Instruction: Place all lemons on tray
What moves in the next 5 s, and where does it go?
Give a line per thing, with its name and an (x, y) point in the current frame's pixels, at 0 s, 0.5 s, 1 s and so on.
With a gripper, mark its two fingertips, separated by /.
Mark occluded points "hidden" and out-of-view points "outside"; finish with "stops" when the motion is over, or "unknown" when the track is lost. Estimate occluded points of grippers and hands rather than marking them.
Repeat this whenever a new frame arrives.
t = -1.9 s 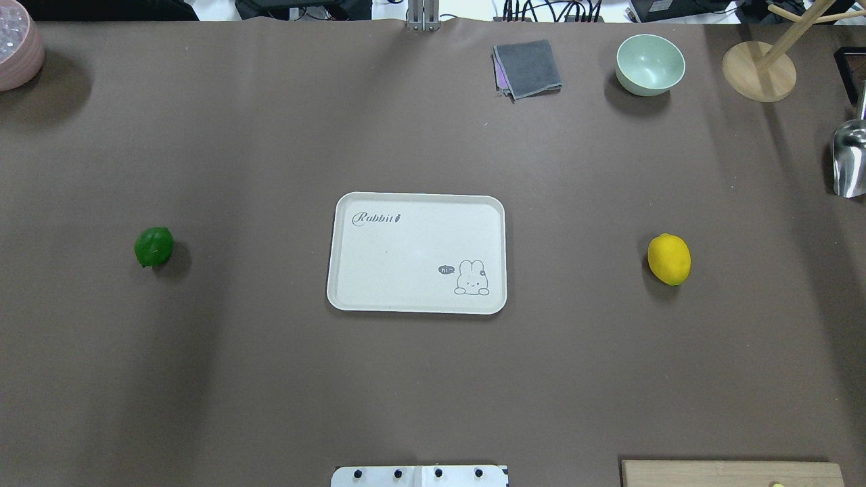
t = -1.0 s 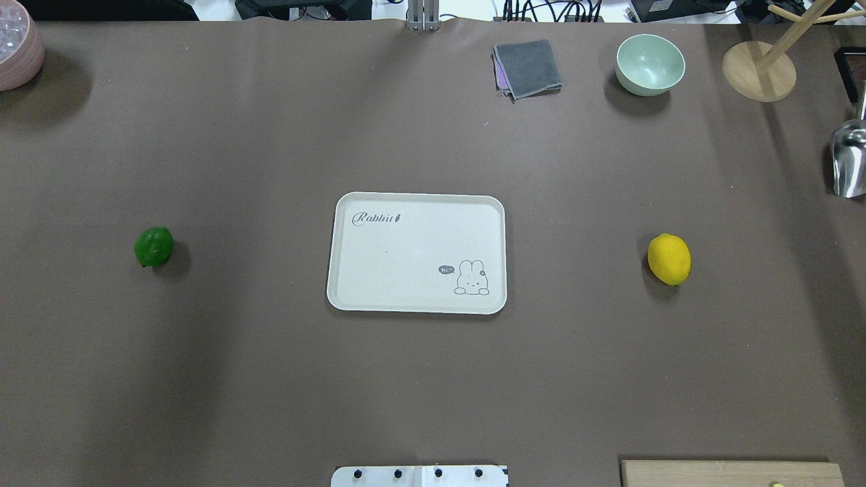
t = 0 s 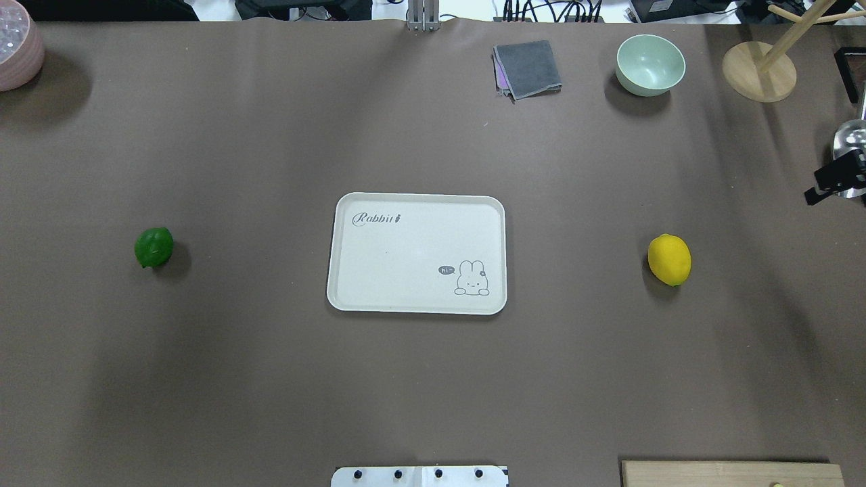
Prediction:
green lemon: (154, 248) (154, 248) (154, 248) (154, 248) (154, 248) (154, 248) (153, 249) (145, 244) (104, 225) (55, 213) (23, 209)
yellow lemon: (668, 258) (668, 258) (668, 258) (668, 258) (668, 258) (668, 258) (667, 258) (648, 248) (584, 222) (527, 210) (493, 216)
robot's left gripper: outside (2, 248)/(66, 236) (71, 241)/(129, 228) (103, 239)/(158, 236) (107, 243)/(156, 245) (116, 246)/(163, 248) (127, 250)/(163, 251) (131, 254)/(157, 254) (91, 230)/(119, 227) (25, 219)/(58, 215) outside/(27, 212)
robot's right gripper: (782, 207)/(834, 209) (704, 246)/(753, 245) (681, 250)/(728, 248) (661, 245)/(708, 243) (648, 250)/(694, 247) (649, 257)/(695, 254) (649, 262)/(688, 259) (636, 250)/(668, 248) (562, 222)/(592, 217) (507, 207)/(539, 205) (465, 217)/(498, 221)

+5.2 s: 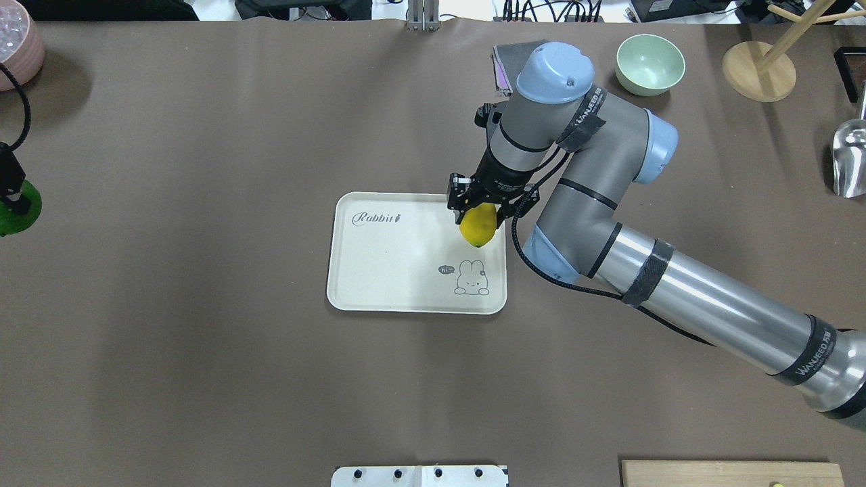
green lemon: (14, 207) (36, 193) (90, 190) (158, 195) (236, 209) (316, 225) (346, 223) (370, 230) (375, 238) (379, 243) (379, 243)
robot's left gripper: outside/(21, 210) (11, 196)/(48, 191) (67, 198)/(103, 193) (137, 202)/(172, 196) (239, 224)/(270, 217) (309, 231)/(337, 224) (344, 226)/(370, 218) (359, 238)/(384, 231) (366, 251)/(391, 244) (353, 253)/(402, 240) (287, 239)/(344, 232)
robot's right gripper: (459, 224)/(493, 228) (460, 233)/(493, 236) (466, 202)/(514, 209) (521, 168)/(568, 175) (614, 190)/(655, 186) (707, 217)/(741, 198) (795, 198)/(841, 185) outside outside outside outside

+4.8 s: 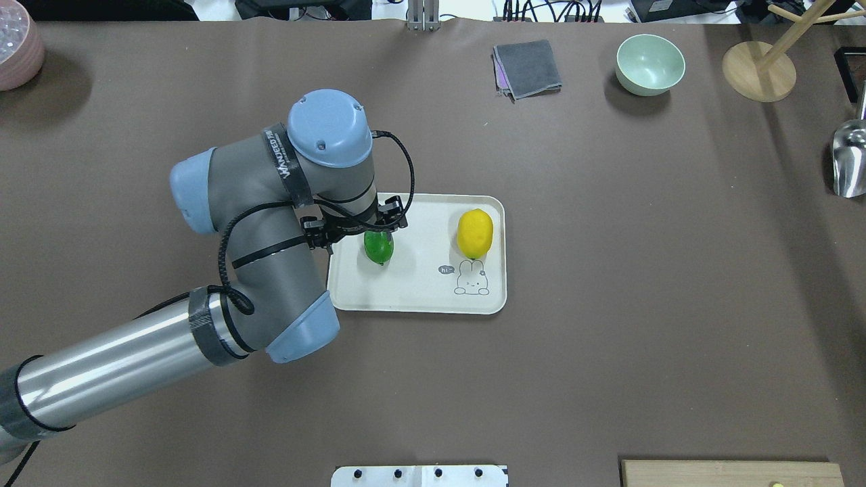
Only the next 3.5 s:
robot's left gripper: (331, 248)/(384, 236) (217, 223)/(276, 221) (117, 206)/(176, 209) outside/(56, 229) outside outside outside outside

